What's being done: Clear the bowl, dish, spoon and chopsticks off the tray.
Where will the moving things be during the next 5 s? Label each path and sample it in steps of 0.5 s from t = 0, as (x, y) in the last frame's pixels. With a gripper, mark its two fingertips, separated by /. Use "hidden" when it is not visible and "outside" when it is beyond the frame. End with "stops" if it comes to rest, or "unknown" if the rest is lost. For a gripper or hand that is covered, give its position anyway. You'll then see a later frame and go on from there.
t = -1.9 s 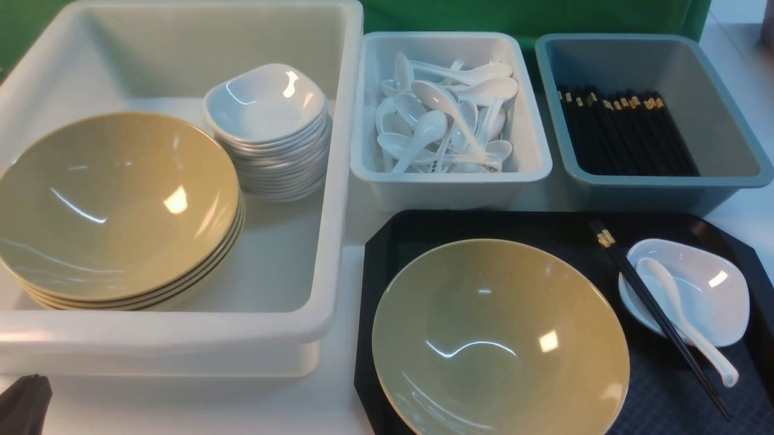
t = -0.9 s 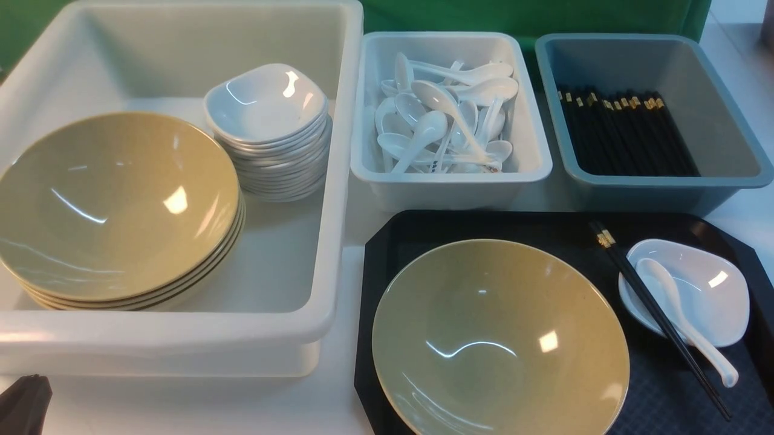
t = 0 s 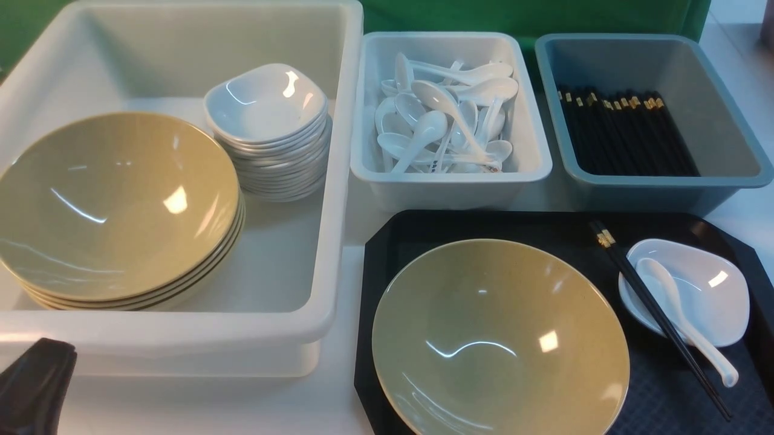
pair of black chopsticks: (660, 319) (660, 319) (660, 319) (660, 319) (660, 319) (660, 319) (660, 319) (662, 318) (665, 316) (685, 280) (697, 118)
robot's left gripper: (65, 352)/(65, 352) (65, 333)/(65, 333) (69, 278)/(69, 278) (203, 286)/(203, 286) (382, 361)/(382, 361) (398, 341)/(398, 341) (400, 338)/(400, 338) (400, 338)/(400, 338) (400, 337)/(400, 337) (401, 336)/(401, 336) (521, 225)/(521, 225)
robot's right gripper: outside outside outside (731, 299)/(735, 297) (656, 278)/(690, 260) (630, 301)/(660, 286) (639, 295)/(663, 284) (638, 294)/(662, 283) (638, 302)/(658, 293) (655, 277)/(668, 271) (679, 87)/(694, 83)

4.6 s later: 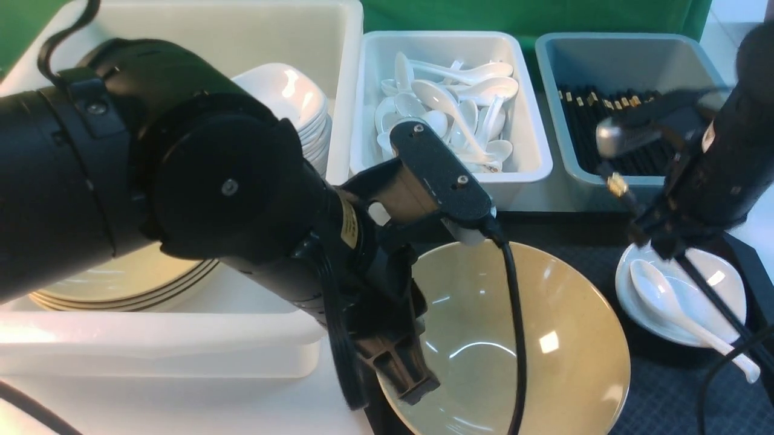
white soup spoon: (688, 318) (688, 318) (688, 318) (688, 318) (688, 318) (686, 321) (683, 326) (689, 319) (640, 85) (531, 66) (491, 110)
pair of black chopsticks: (691, 271) (699, 80) (653, 68) (646, 136) stops
robot's left gripper: (408, 330)/(408, 330) (571, 151)/(571, 151) (589, 90)/(589, 90) (544, 115)/(544, 115) (446, 260)/(446, 260) (470, 299)/(470, 299) (468, 302)/(468, 302) (444, 305)/(444, 305) (325, 213)/(325, 213) (368, 222)/(368, 222) (382, 158)/(391, 164)
robot's right gripper: (662, 249)/(676, 243) (682, 51)/(697, 49) (640, 42)/(657, 42) (660, 109)/(699, 102) (697, 227)/(738, 214) (667, 304)/(704, 292) (652, 321)/(690, 311) (661, 313)/(689, 305) (600, 77)/(630, 68) (467, 48)/(497, 45) (505, 5)/outside

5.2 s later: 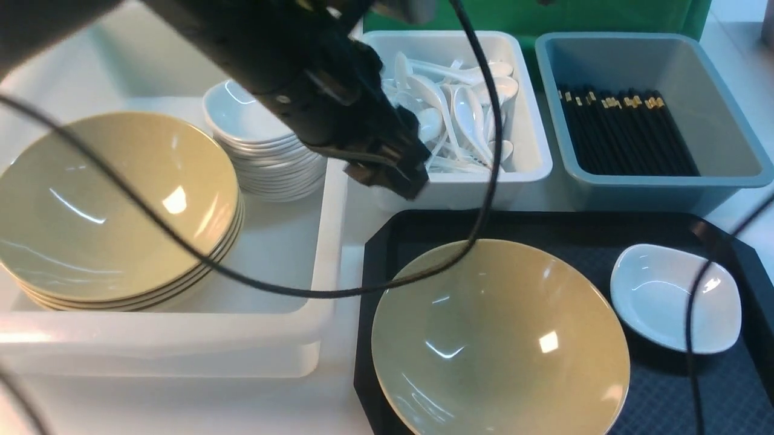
tan bowl: (501, 346) (501, 346) (512, 347) (426, 224) (232, 117) (90, 167) (111, 201) stops
small white dish: (676, 298) (676, 298) (676, 298) (676, 298) (676, 298) (676, 298) (676, 298) (676, 298) (680, 299) (686, 299) (665, 253)
robot's left gripper: (396, 176)/(422, 193) (416, 213)/(446, 240) (438, 272)/(456, 288) (439, 182)/(440, 183) outside/(1, 60) outside outside/(12, 205) (49, 32)/(110, 23) (515, 205)/(564, 227) (608, 294)/(655, 317) (637, 300)/(652, 305)
robot's right gripper: outside (676, 202)/(700, 185) (740, 289)/(763, 270) (721, 285)/(735, 271) (636, 174)/(638, 171) (636, 169)/(637, 166) (636, 172)/(638, 169) (646, 159)/(649, 156) outside outside outside

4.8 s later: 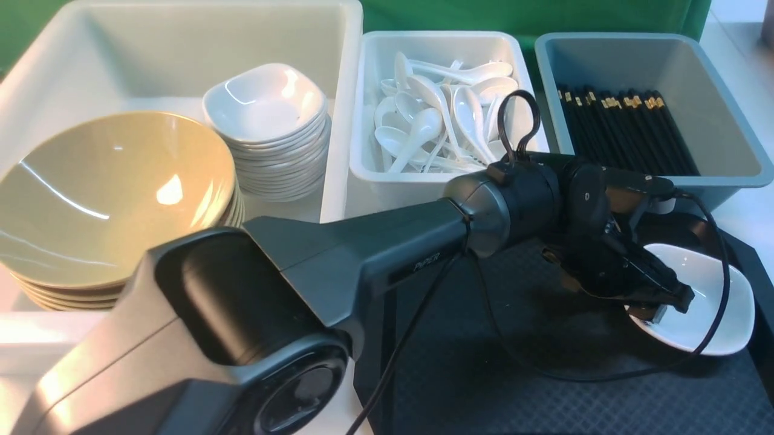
small white dish: (689, 300) (628, 182) (356, 52) (237, 60) (259, 88) (265, 101) stops
robot's left gripper: (623, 299)/(661, 313) (631, 253)/(632, 253) outside (198, 36)/(200, 36) (214, 87)/(230, 88) (184, 30)/(229, 35) outside outside outside stops
robot's right gripper: outside outside (700, 270)/(702, 267) (513, 254)/(515, 251) (526, 268)/(528, 265) (525, 262)/(528, 258) (518, 224)/(521, 220) (601, 149)/(606, 142) (735, 149)/(744, 141) (730, 158)/(740, 149) (743, 141)/(752, 134)

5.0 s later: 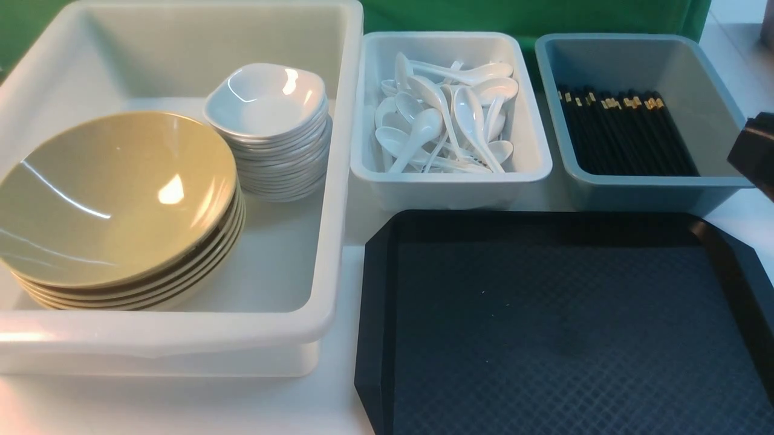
robot's left gripper: outside outside outside outside outside outside (43, 388)/(43, 388) (50, 391)/(50, 391) stops
robot's right gripper: (743, 141)/(752, 134) outside outside stops

